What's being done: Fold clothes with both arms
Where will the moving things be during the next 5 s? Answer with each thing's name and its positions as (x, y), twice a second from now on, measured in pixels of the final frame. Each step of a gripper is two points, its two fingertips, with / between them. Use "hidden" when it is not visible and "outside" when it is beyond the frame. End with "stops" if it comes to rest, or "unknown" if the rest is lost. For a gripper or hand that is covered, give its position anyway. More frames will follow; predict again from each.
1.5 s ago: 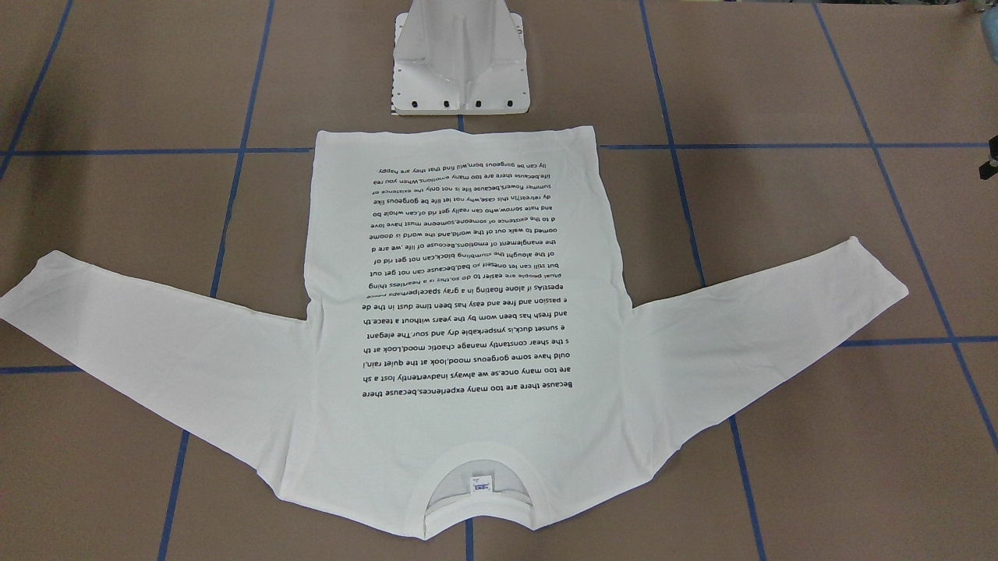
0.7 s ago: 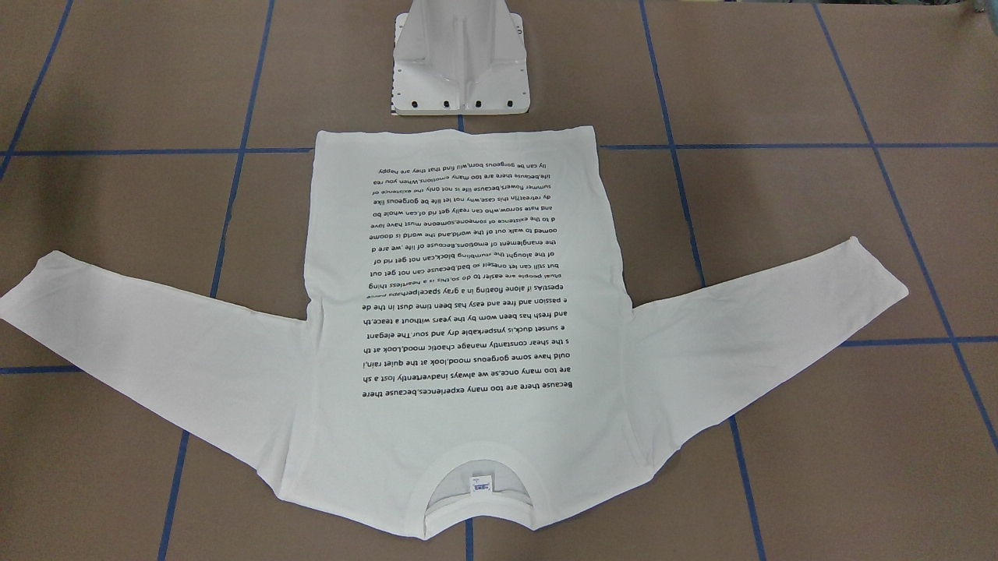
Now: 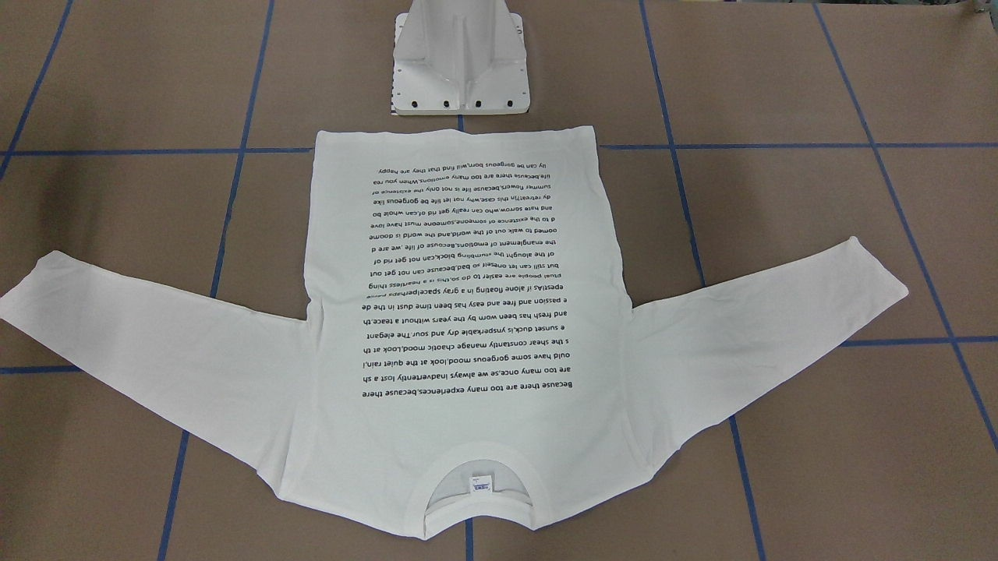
white long-sleeved printed shirt: (462, 338) (462, 338) (462, 338) (462, 338) (462, 338) (460, 338) (469, 339) (480, 340) (492, 341) (498, 340) (503, 339)
robot's right gripper: outside outside (22, 301)/outside (30, 302)/outside (22, 307)/(8, 308) (9, 305)/(7, 305) (12, 301)/(10, 301) (121, 314)/(119, 314) (332, 334)/(330, 334) (537, 357)/(535, 357) (611, 343)/(566, 339)

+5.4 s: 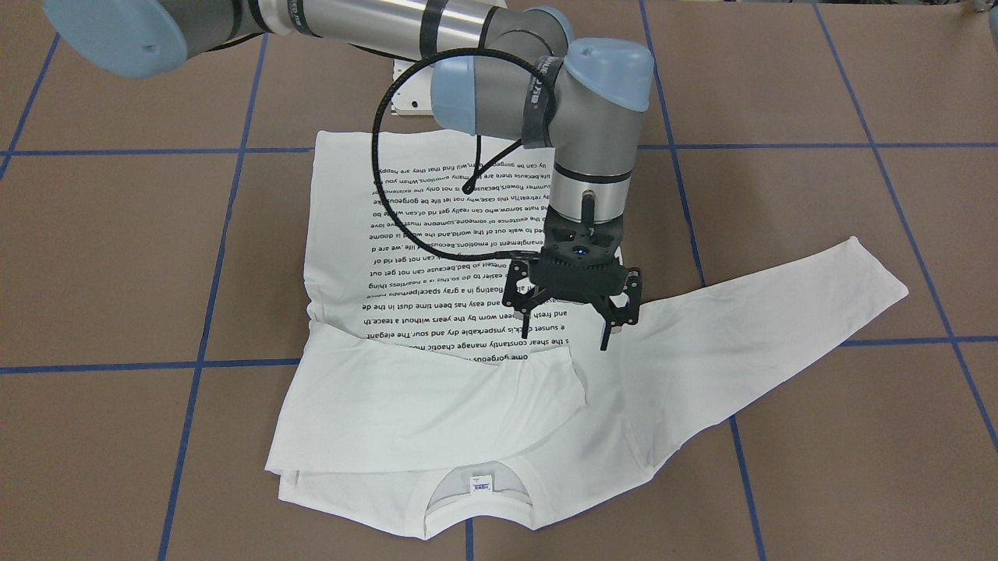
white long-sleeved printed shirt: (507, 338) (507, 338) (507, 338) (507, 338) (507, 338) (507, 338) (505, 338) (498, 338) (491, 338) (482, 338) (469, 335)
robot's left gripper: outside (984, 279)/(911, 259) (907, 270)/(850, 250) (881, 261)/(829, 239) (871, 258)/(823, 238) (862, 252)/(836, 241) (851, 243)/(850, 243) (860, 281)/(860, 280) (798, 347)/(797, 346) (591, 353)/(591, 353) (428, 309)/(427, 309)
robot's right gripper: (600, 345)/(529, 335) (432, 276)/(357, 271) (237, 253)/(157, 263) (197, 249)/(119, 264) stops

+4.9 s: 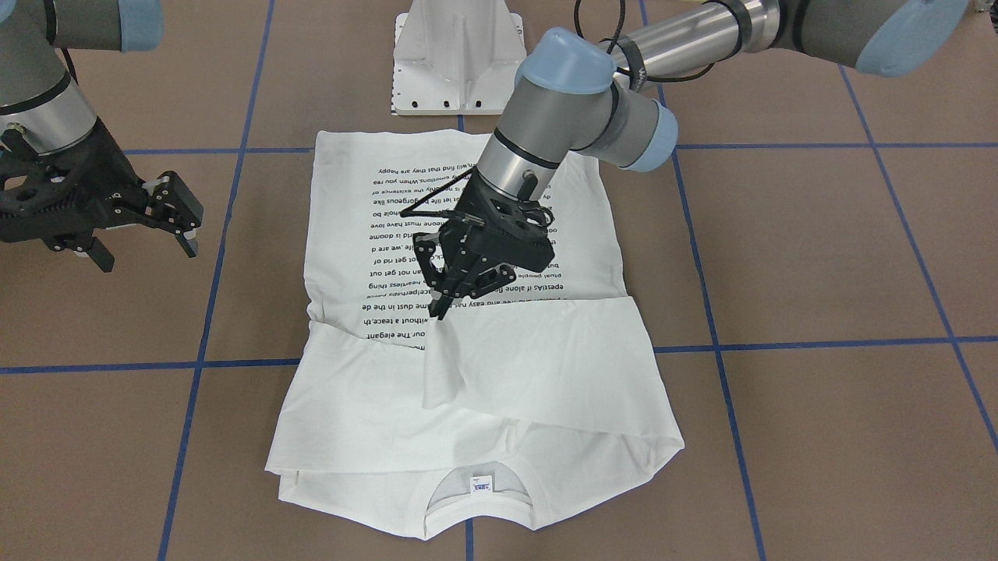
robot's left gripper: (439, 316)/(438, 316) (376, 269)/(375, 268) (394, 266)/(351, 249) (523, 243)/(467, 217) (623, 194)/(569, 176) (631, 156)/(584, 147) (611, 132)/(572, 127) (601, 132)/(576, 129) (587, 132)/(581, 131) (581, 129)/(580, 129) (573, 116)/(573, 116)
robot's right gripper: (193, 253)/(116, 266) (192, 253)/(115, 267) (203, 255)/(127, 267) (287, 234)/(219, 239) (340, 149)/(283, 151) (344, 121)/(291, 122) (344, 120)/(291, 120) (343, 121)/(291, 121) (344, 121)/(291, 121) (341, 129)/(290, 130) (336, 135)/(298, 137)

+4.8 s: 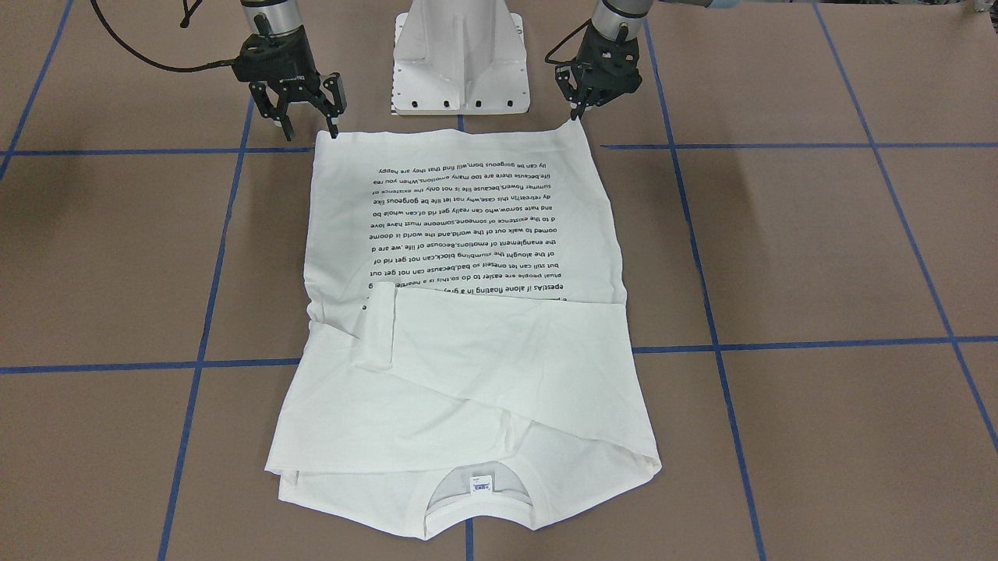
white long-sleeved printed shirt: (466, 333) (466, 333) (466, 333) (466, 333) (466, 333) (466, 331) (466, 311) (464, 272) (463, 237) (468, 273) (473, 310)
robot's left gripper: (575, 119)/(574, 119) (573, 115)/(572, 115) (573, 114)/(572, 114) (573, 113)/(572, 113) (573, 112)/(572, 112) (573, 110)/(572, 110) (577, 54)/(576, 54) outside (641, 86)/(640, 86) (673, 210)/(671, 210) (670, 328)/(669, 328)
robot's right gripper: (336, 137)/(291, 139) (336, 136)/(307, 138) (338, 142)/(312, 144) (333, 147)/(311, 148) (330, 147)/(314, 148) (331, 144)/(330, 144) (314, 88)/(313, 88) (286, 36)/(284, 36) (270, 76)/(269, 76) (268, 174)/(267, 173) (291, 294)/(290, 293)

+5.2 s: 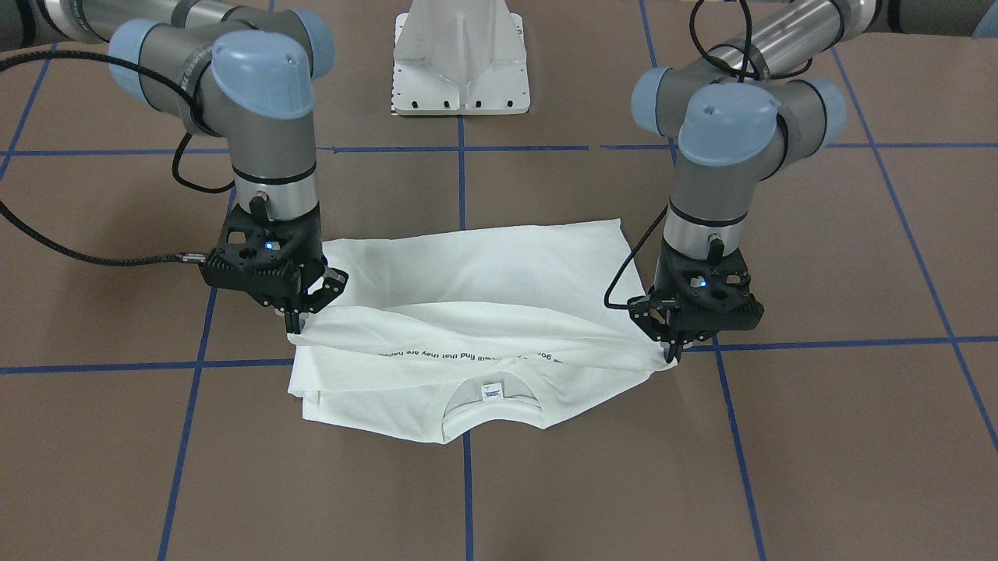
white long-sleeved printed shirt: (476, 326) (475, 326) (474, 326) (474, 326) (474, 326) (474, 326) (474, 326) (478, 329) (526, 350) (603, 382) (632, 394)
robot's left gripper: (671, 359)/(670, 359) (658, 379)/(657, 379) (643, 371)/(640, 371) (669, 341)/(629, 334) (672, 267)/(618, 255) (637, 242)/(588, 232) (619, 236)/(585, 229) (610, 236)/(604, 235) (702, 297)/(699, 296) (796, 444)/(792, 443) (806, 498)/(783, 495)
robot's right gripper: (298, 329)/(296, 329) (299, 365)/(297, 365) (308, 369)/(298, 368) (334, 359)/(280, 353) (339, 345)/(274, 339) (343, 341)/(278, 336) (345, 340)/(279, 335) (350, 339)/(284, 335) (358, 338)/(294, 335) (378, 329)/(314, 328) (407, 321)/(346, 320)

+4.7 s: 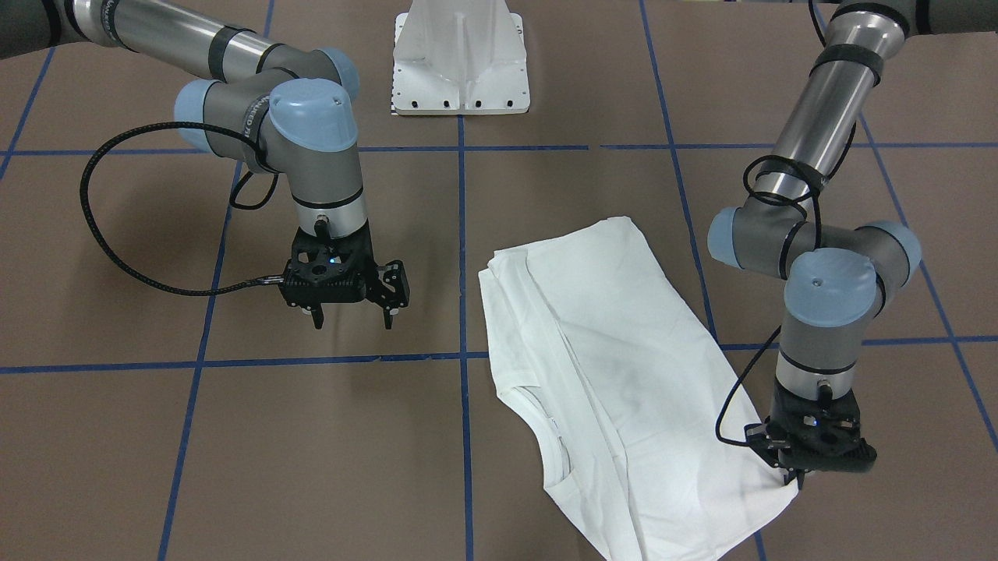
white long-sleeved printed shirt: (628, 393) (634, 394) (640, 395) (643, 396) (643, 396) (624, 390) (567, 374) (510, 358) (496, 352) (489, 349) (488, 349)
robot's left gripper: (794, 479)/(790, 479) (824, 488)/(778, 479) (849, 457)/(776, 440) (851, 452)/(779, 435) (852, 450)/(780, 434) (853, 451)/(781, 434) (854, 449)/(782, 433) (854, 446)/(782, 429) (853, 441)/(782, 425) (853, 437)/(782, 420) (858, 427)/(788, 412)
robot's right gripper: (385, 325)/(322, 325) (432, 325)/(372, 320) (504, 351)/(457, 344) (518, 369)/(481, 363) (512, 371)/(482, 367) (502, 368)/(500, 368) (480, 341)/(479, 341) (397, 279)/(396, 278) (393, 258)/(376, 257) (477, 275)/(422, 275) (461, 272)/(408, 272)

